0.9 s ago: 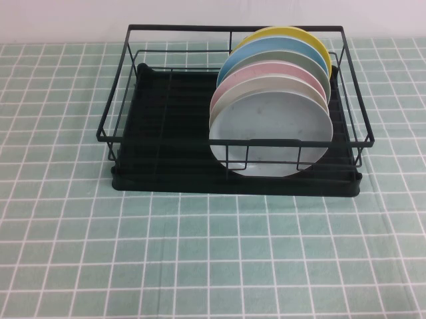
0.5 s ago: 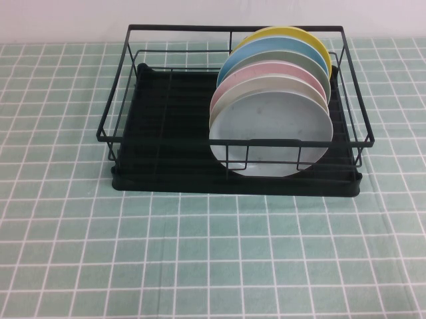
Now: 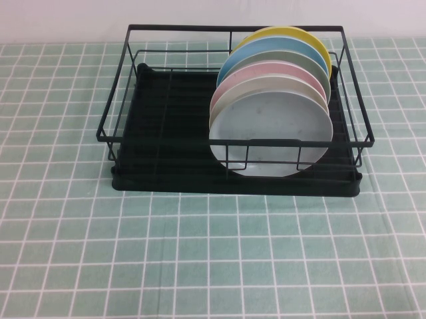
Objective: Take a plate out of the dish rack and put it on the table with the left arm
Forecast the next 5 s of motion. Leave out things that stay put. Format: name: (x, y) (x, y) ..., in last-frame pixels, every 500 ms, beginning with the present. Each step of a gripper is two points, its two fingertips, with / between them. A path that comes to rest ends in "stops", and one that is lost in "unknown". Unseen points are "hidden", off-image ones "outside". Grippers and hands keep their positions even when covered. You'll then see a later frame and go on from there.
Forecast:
grey plate: (271, 134) (271, 134) (271, 134) (271, 134) (271, 134) (271, 134) (271, 134) (271, 134) (290, 114) (294, 125) (238, 257)
robot's left gripper: outside outside (3, 249)/(3, 249) (127, 152)/(127, 152) (204, 85)/(211, 98) (239, 80)/(256, 104) (246, 82)/(263, 105) (251, 99)/(261, 111) (257, 30)/(260, 34) (248, 108)/(252, 111) (202, 237)/(206, 239)

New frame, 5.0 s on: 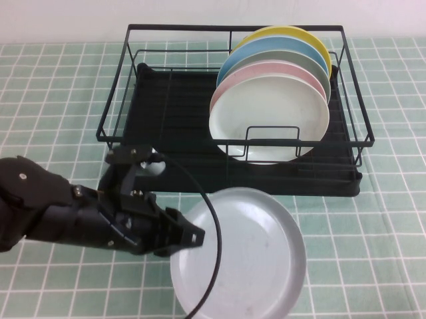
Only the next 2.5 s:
grey plate: (238, 257) (234, 245) (234, 259) stops
robot's left gripper: (202, 237)/(206, 239) (183, 221)/(205, 227) (127, 208)/(141, 216) (58, 234)/(58, 234) (42, 300)/(42, 301) (41, 304)/(41, 304)

